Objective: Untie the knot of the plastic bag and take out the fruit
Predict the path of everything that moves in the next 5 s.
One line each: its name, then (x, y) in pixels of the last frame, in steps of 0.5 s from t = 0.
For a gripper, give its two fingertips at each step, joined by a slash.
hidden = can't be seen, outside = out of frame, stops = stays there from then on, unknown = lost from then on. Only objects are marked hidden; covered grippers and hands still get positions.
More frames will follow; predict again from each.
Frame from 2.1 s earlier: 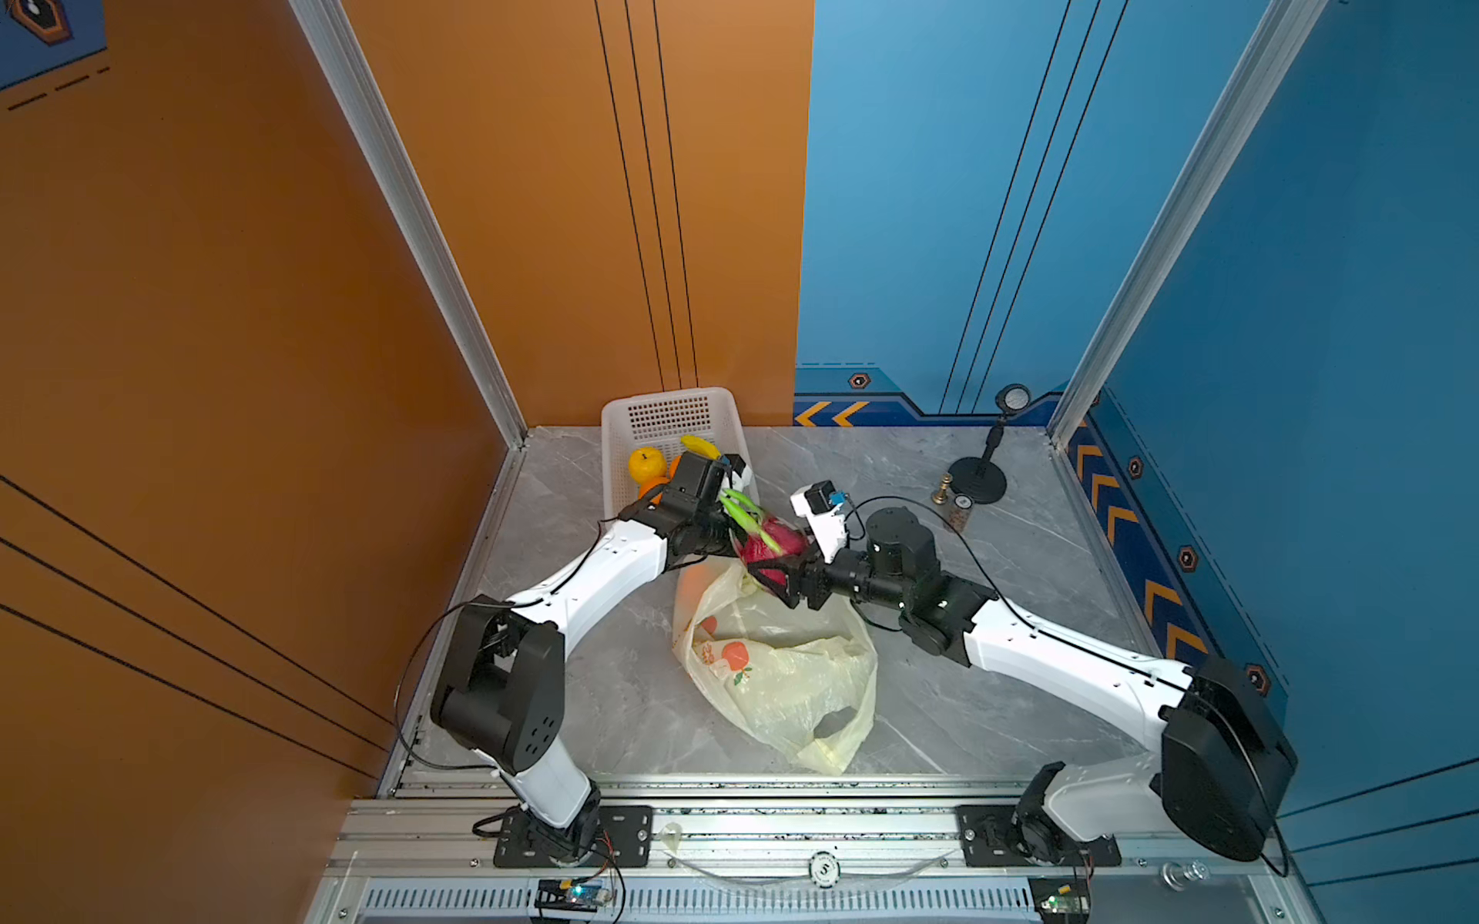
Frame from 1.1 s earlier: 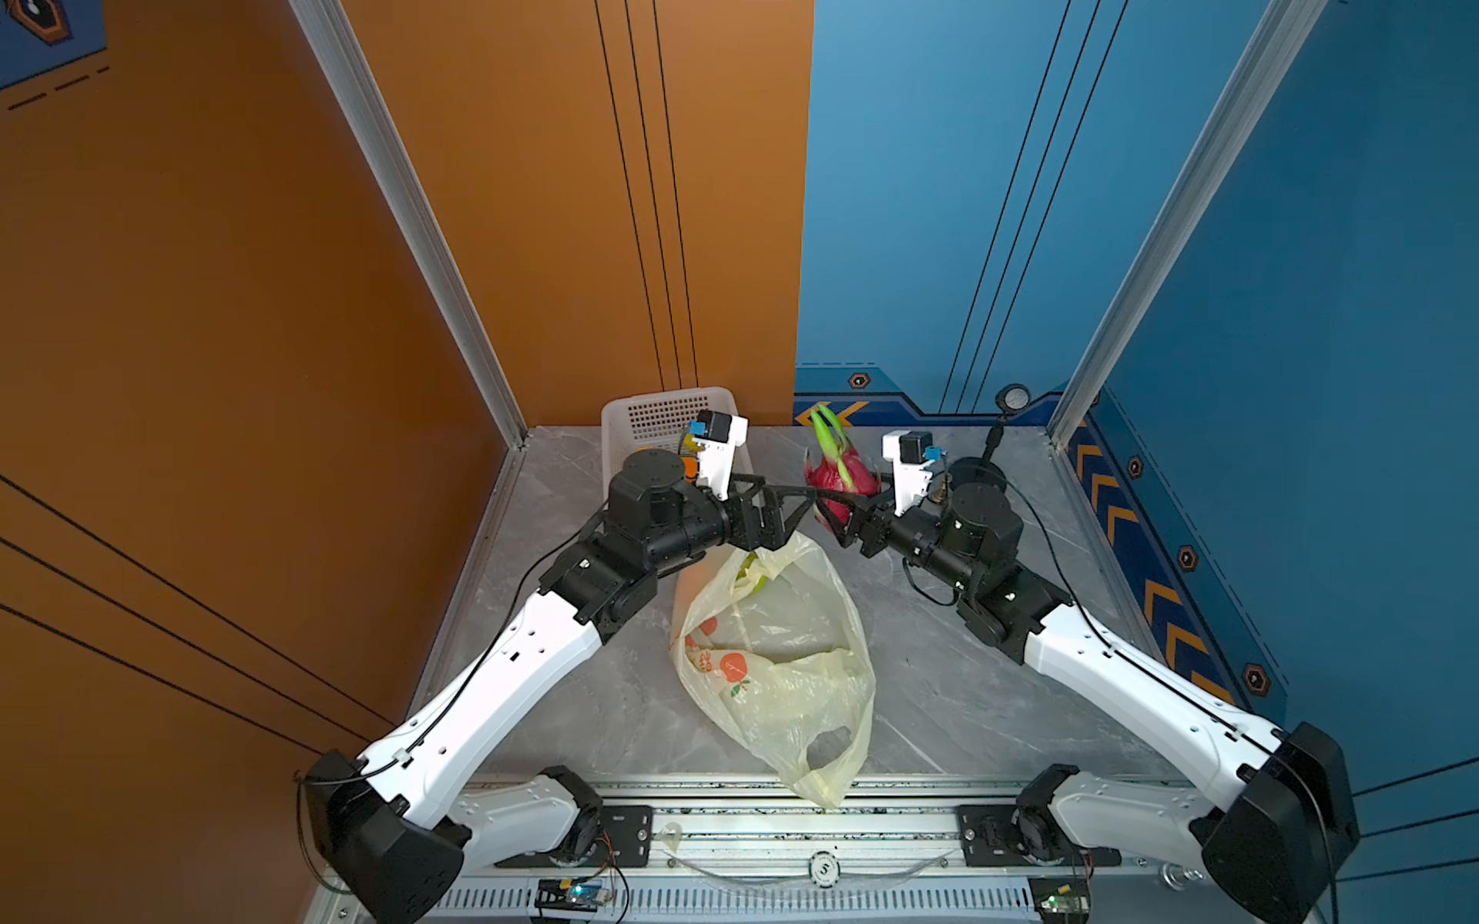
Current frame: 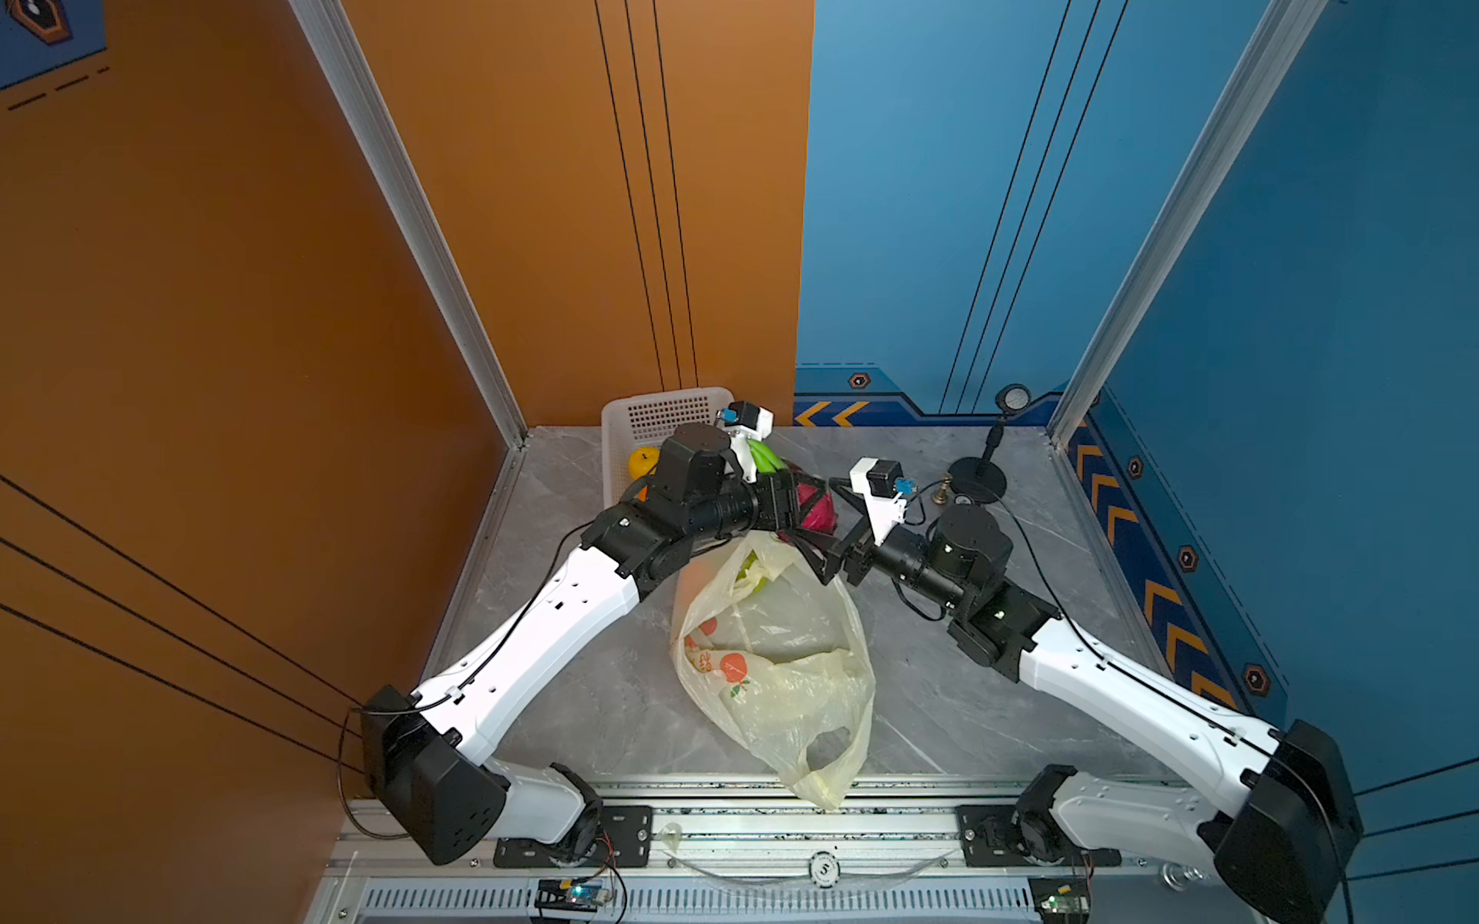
pink dragon fruit: (800, 497) (698, 439) (679, 418) (668, 427) (658, 432) (649, 436) stops
robot's left gripper: (788, 486)/(821, 486) (681, 426)/(713, 415) (659, 409)/(681, 390) (653, 425)/(669, 404) (638, 436)/(667, 404) (626, 435)/(663, 403) (682, 472)/(735, 471) (714, 551)/(752, 568) (728, 538)/(731, 538) (721, 530)/(724, 529) (715, 520)/(717, 520)
robot's right gripper: (787, 528)/(828, 484) (799, 521)/(845, 483) (799, 515)/(846, 488) (802, 515)/(850, 490) (803, 514)/(852, 490) (804, 520)/(853, 496) (792, 558)/(836, 539) (790, 595)/(828, 575) (741, 629)/(778, 608) (711, 604)/(749, 587) (726, 611)/(762, 592)

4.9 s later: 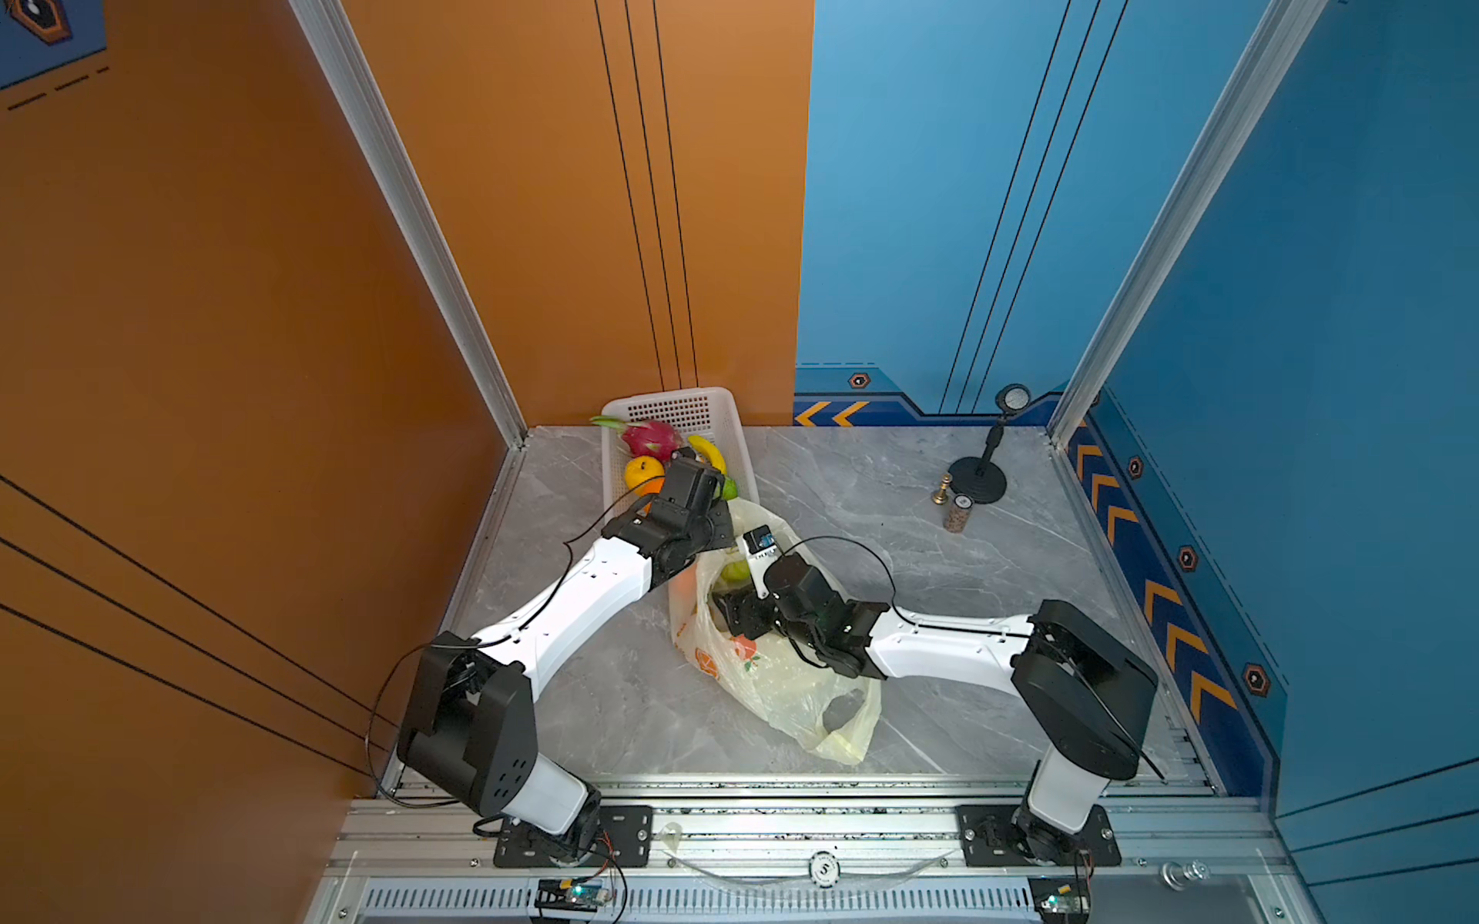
yellow-green round fruit: (737, 573) hidden hidden (733, 550) (735, 550) hidden hidden hidden (753, 557) (759, 564) (788, 531)
robot's right gripper: (715, 597)/(751, 579) (722, 594)/(758, 578) (704, 570)/(746, 560) (715, 558)/(737, 555) (717, 570)/(740, 565) (701, 534)/(737, 537) (717, 542)/(734, 545) (724, 545)/(742, 547) (731, 552)/(749, 552) (748, 563)/(766, 561) (789, 527)/(805, 525)

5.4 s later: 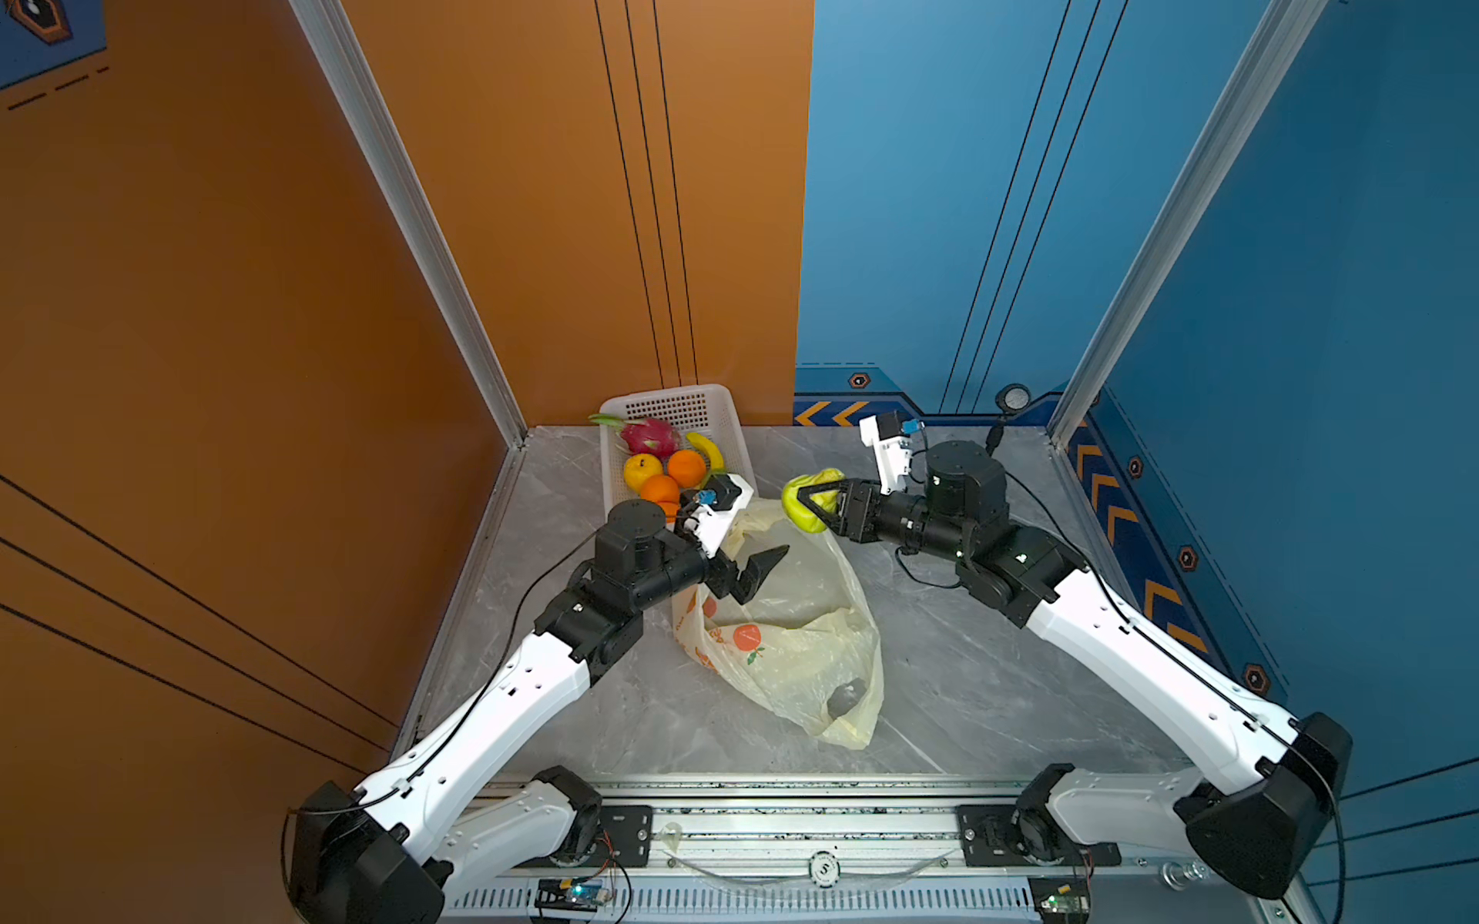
yellow-green round fruit: (813, 499) (804, 522) (774, 491) (708, 437) (687, 457) (689, 496) stops
robot's left gripper: (742, 501)/(786, 549) (787, 504)/(816, 553) (773, 489)/(801, 521) (684, 434)/(719, 441) (673, 458)/(705, 454) (676, 493)/(704, 487) (666, 498)/(710, 488) (648, 468)/(700, 458) (679, 541)/(735, 550) (697, 557)/(716, 559) (674, 564)/(681, 564)
robot's right gripper: (802, 495)/(818, 495) (788, 520)/(801, 521) (783, 515)/(815, 518) (803, 495)/(842, 501) (801, 501)/(841, 508) (801, 506)/(843, 513) (802, 506)/(844, 514) (802, 506)/(845, 513) (796, 523)/(839, 530) (754, 593)/(794, 582) (701, 617)/(742, 599)

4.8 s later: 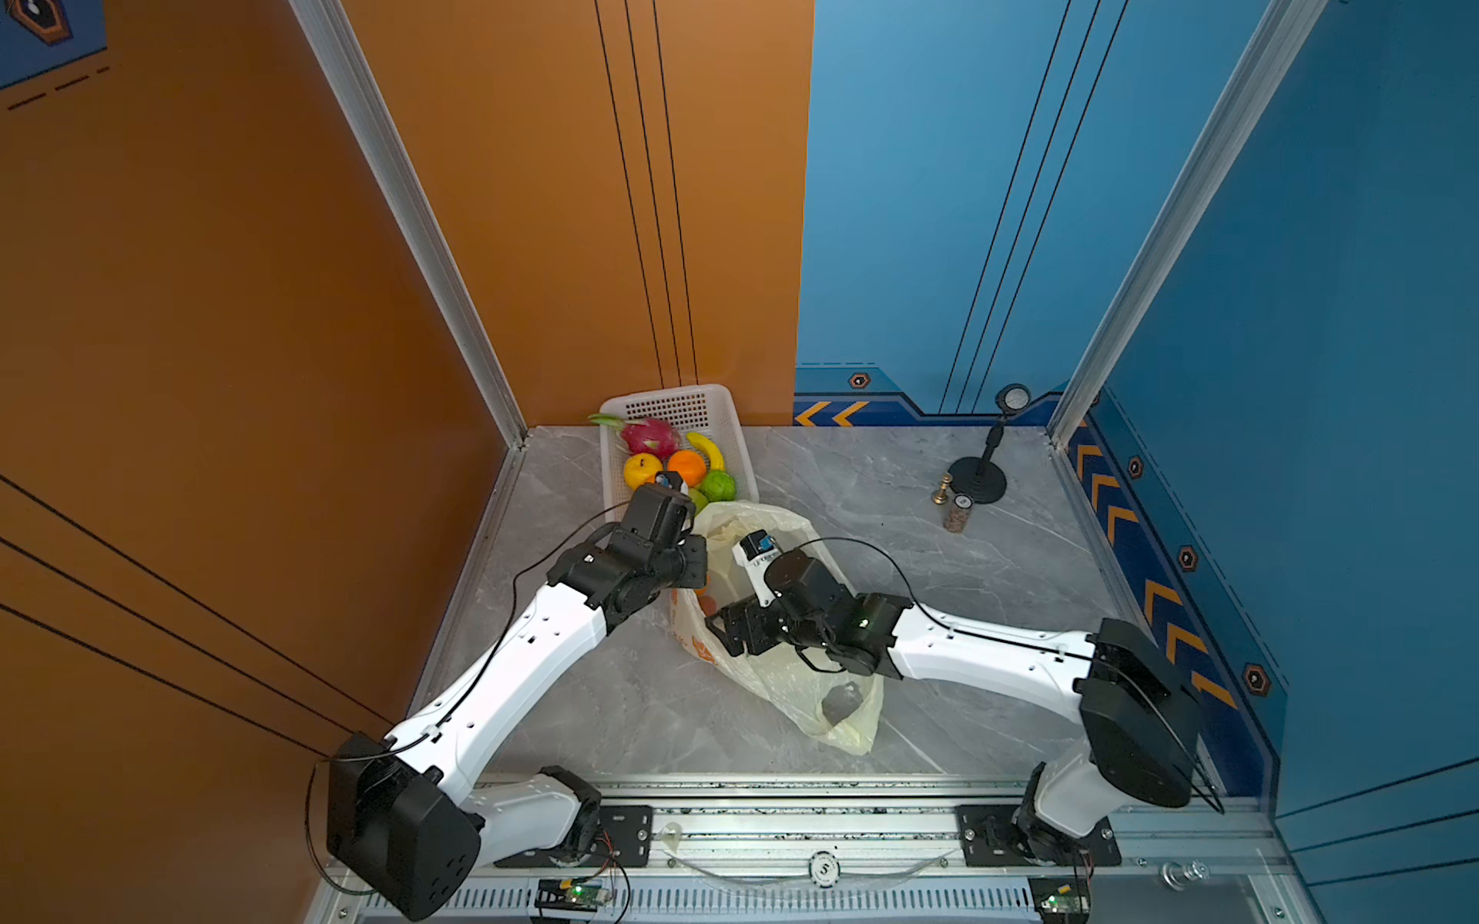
pale yellow plastic bag: (776, 626) (762, 633) (748, 632) (736, 627) (731, 624) (739, 624) (725, 612) (712, 603) (716, 604) (727, 611) (735, 628)
robot's left gripper: (686, 552)/(694, 553) (649, 581)/(656, 580) (657, 570)/(660, 569) (672, 549)/(676, 548) (667, 547)/(671, 546) (660, 553)/(664, 552) (582, 565)/(621, 543) (590, 593)/(620, 565) (597, 590)/(627, 565) (609, 585)/(636, 569) (598, 586)/(623, 574)
robot's right gripper: (708, 621)/(750, 602) (685, 601)/(727, 585) (674, 585)/(716, 572) (645, 576)/(690, 566) (659, 580)/(681, 576) (674, 579)/(687, 577) (667, 571)/(692, 565) (649, 565)/(684, 558) (655, 566)/(673, 563) (675, 573)/(693, 569) (679, 603)/(695, 596)

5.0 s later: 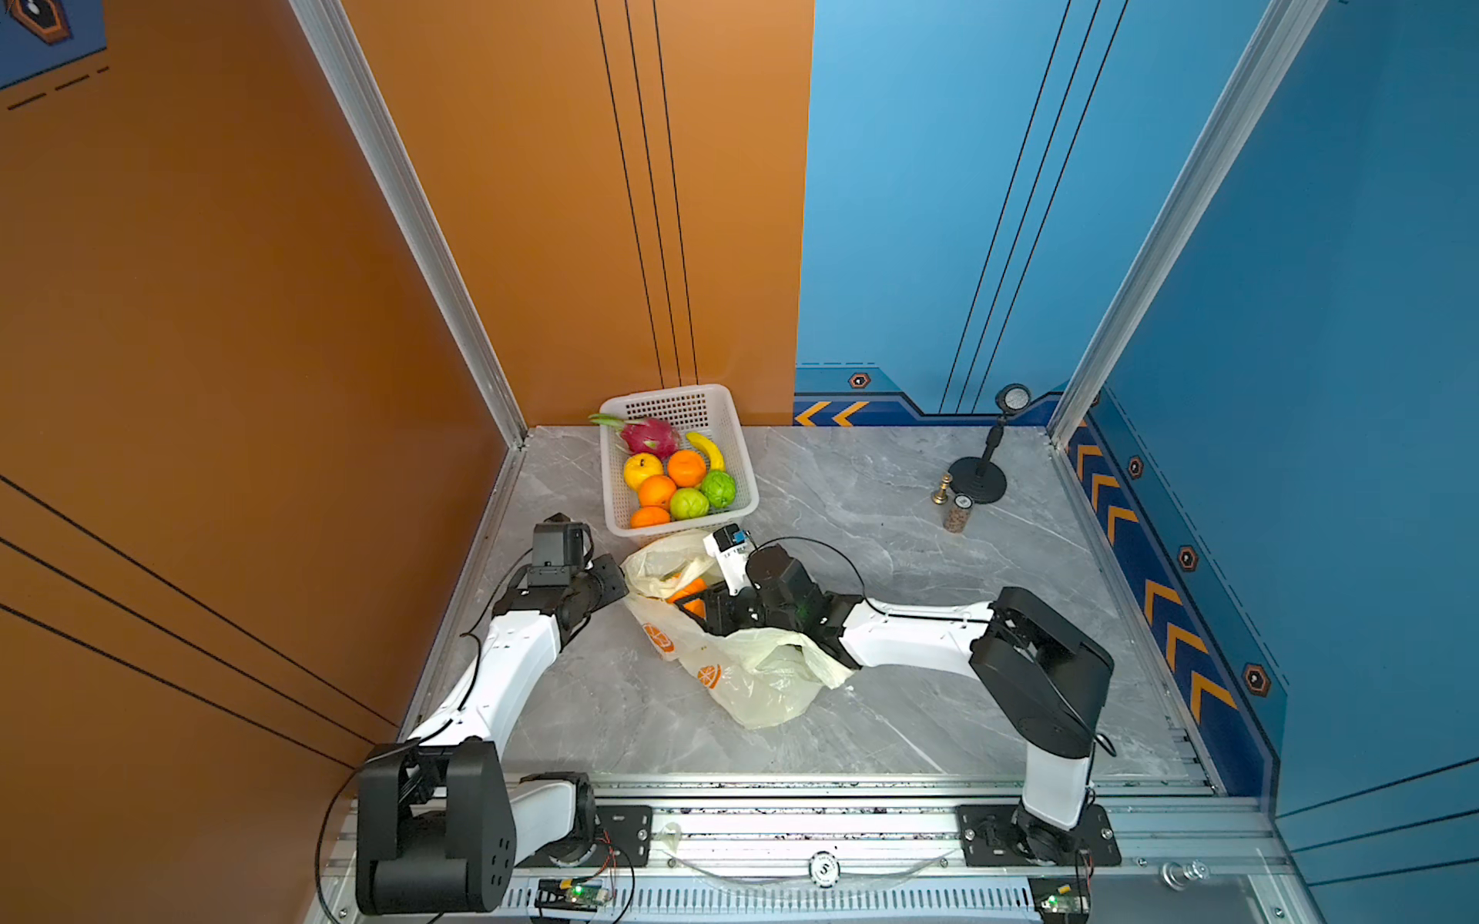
pale yellow plastic bag: (735, 628) (749, 624) (760, 621) (776, 643) (775, 647) (783, 659) stops
orange fruit: (693, 598) (691, 559) (714, 545) (728, 559) (754, 554) (788, 510) (776, 520) (756, 495) (705, 423) stops
robot's left gripper: (598, 586)/(623, 574) (594, 591)/(632, 575) (592, 554)/(645, 547) (689, 521)/(728, 537) (666, 520)/(701, 524) (701, 507)/(749, 551) (763, 492)/(798, 552) (760, 484)/(790, 519) (688, 419)/(724, 430) (676, 422)/(706, 420) (689, 433)/(723, 430)
robot's right gripper: (679, 603)/(695, 596) (685, 561)/(697, 558) (707, 545)/(719, 544) (717, 563)/(730, 561) (750, 568)/(761, 562) (784, 507)/(796, 506) (768, 532)/(778, 532) (773, 520)/(798, 523) (820, 473)/(861, 482) (824, 484)/(870, 499) (828, 488)/(876, 503)

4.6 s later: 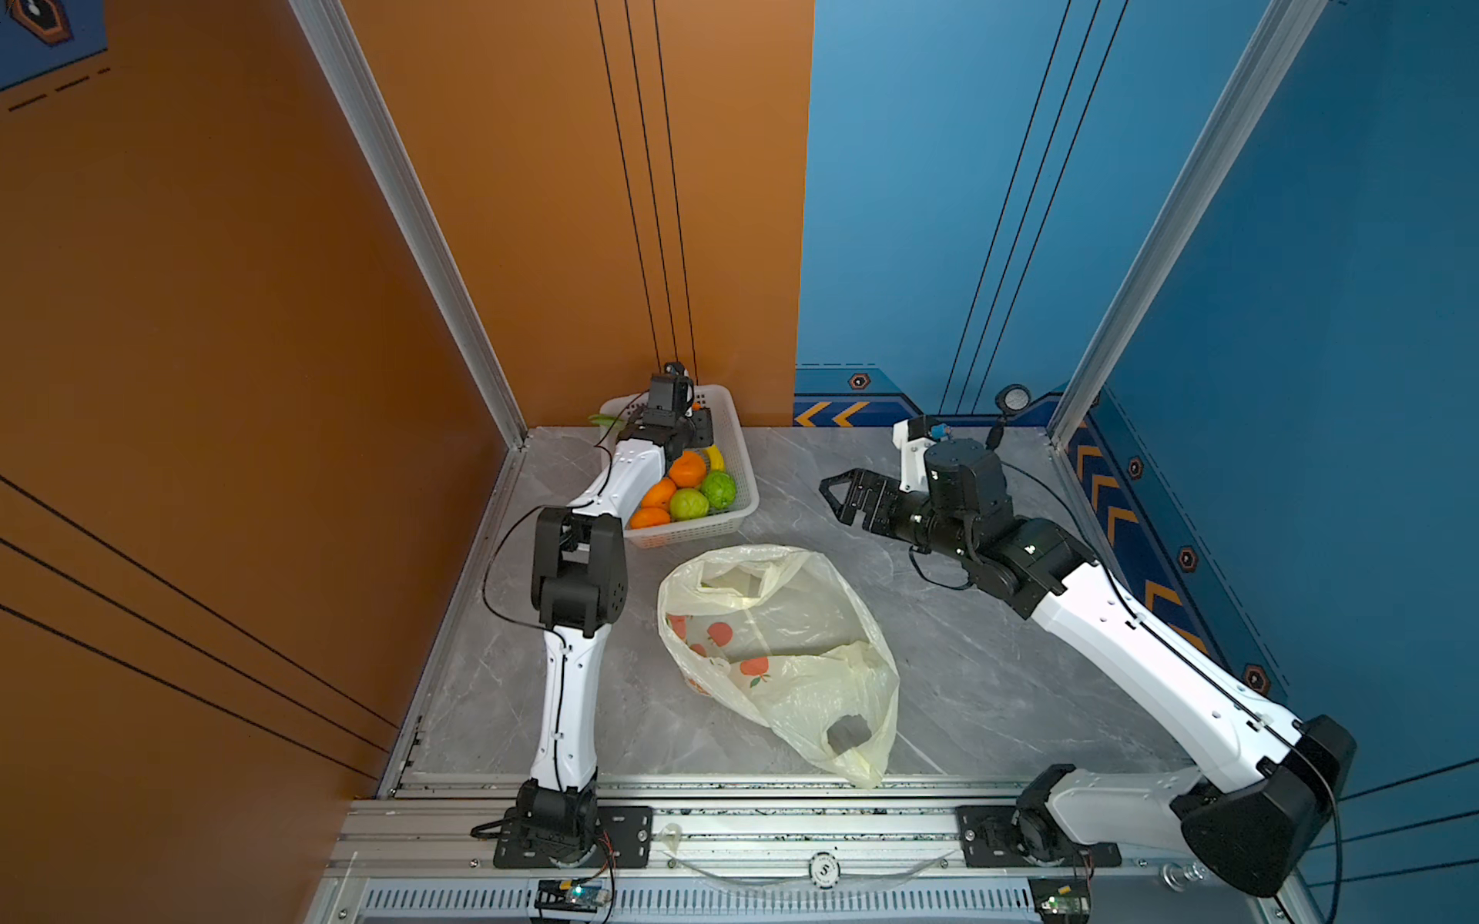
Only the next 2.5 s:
robot's left gripper: (681, 422)/(709, 420) (686, 434)/(724, 428) (669, 423)/(715, 414) (616, 487)/(672, 481) (580, 559)/(636, 557) (590, 568)/(642, 568)
robot's right gripper: (823, 485)/(870, 500) (831, 488)/(879, 502) (882, 499)/(933, 513) (943, 541)/(1002, 551) (956, 562)/(1012, 567) (955, 556)/(1012, 561)

